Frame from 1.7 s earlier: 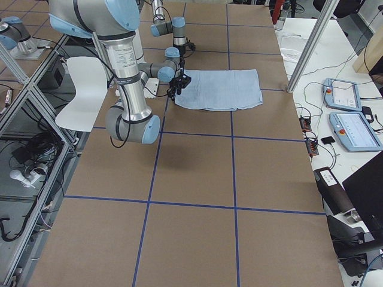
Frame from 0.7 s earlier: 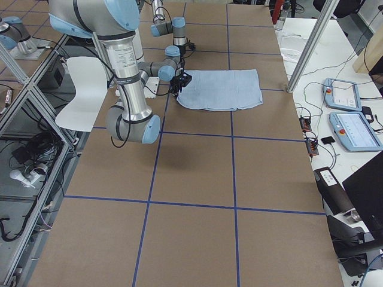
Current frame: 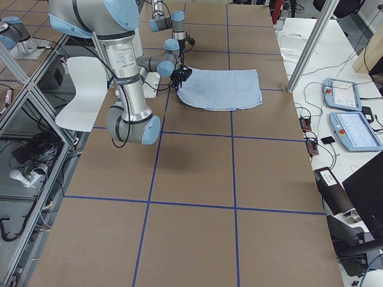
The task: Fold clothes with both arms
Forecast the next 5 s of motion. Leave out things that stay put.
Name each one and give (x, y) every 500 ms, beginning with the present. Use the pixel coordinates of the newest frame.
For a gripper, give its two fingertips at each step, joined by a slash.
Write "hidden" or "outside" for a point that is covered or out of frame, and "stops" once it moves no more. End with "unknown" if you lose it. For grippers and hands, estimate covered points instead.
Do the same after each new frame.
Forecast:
light blue garment: (220, 89) (210, 87) (200, 86) (193, 84) (194, 85) (198, 85) (202, 85) (204, 85) stops
robot's left gripper: (181, 70)/(181, 70) (176, 61)/(176, 61) (164, 54)/(164, 54) (156, 49)/(156, 49) (161, 49)/(161, 49) (181, 47)/(181, 47) (197, 48)/(197, 48) (206, 51)/(206, 51) (216, 58)/(216, 58) (221, 61)/(221, 61) (222, 62)/(222, 62)
robot's right gripper: (177, 90)/(177, 90) (171, 83)/(171, 83) (162, 73)/(162, 73) (158, 69)/(158, 70) (164, 72)/(164, 72) (179, 71)/(179, 71) (198, 70)/(198, 70) (210, 70)/(210, 70) (217, 75)/(217, 75) (218, 82)/(218, 82) (219, 81)/(219, 82)

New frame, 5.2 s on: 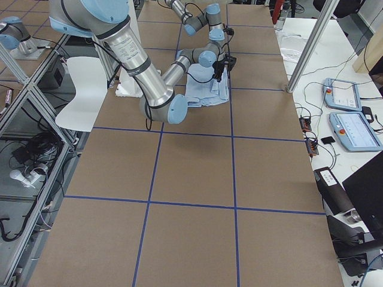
robot's left gripper: (222, 61)/(223, 61) (225, 55)/(229, 57) (228, 46)/(233, 49) (229, 43)/(234, 46) stops
robot's right gripper: (222, 79)/(220, 82) (218, 71)/(213, 81) (208, 74)/(206, 83) (214, 76)/(214, 84) (228, 79)/(229, 87) (238, 74)/(240, 83) (230, 73)/(232, 82) (222, 77)/(223, 86) (221, 78)/(223, 87) (223, 80)/(225, 89) (229, 83)/(231, 91)

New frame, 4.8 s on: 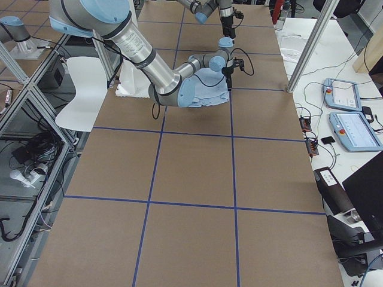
robot's left gripper: (227, 42)/(232, 45) (229, 41)/(233, 43) (236, 29)/(239, 32) (237, 10)/(236, 16) outside/(223, 5) (222, 0)/(220, 6) outside/(220, 5) outside/(218, 1) stops
robot's right gripper: (227, 82)/(229, 90) (239, 81)/(241, 90) (254, 89)/(257, 100) (256, 124)/(262, 139) (239, 166)/(246, 184) (225, 187)/(229, 207) (223, 188)/(225, 209) (219, 172)/(218, 192) (213, 171)/(211, 192) (211, 173)/(209, 194) (211, 174)/(208, 195)

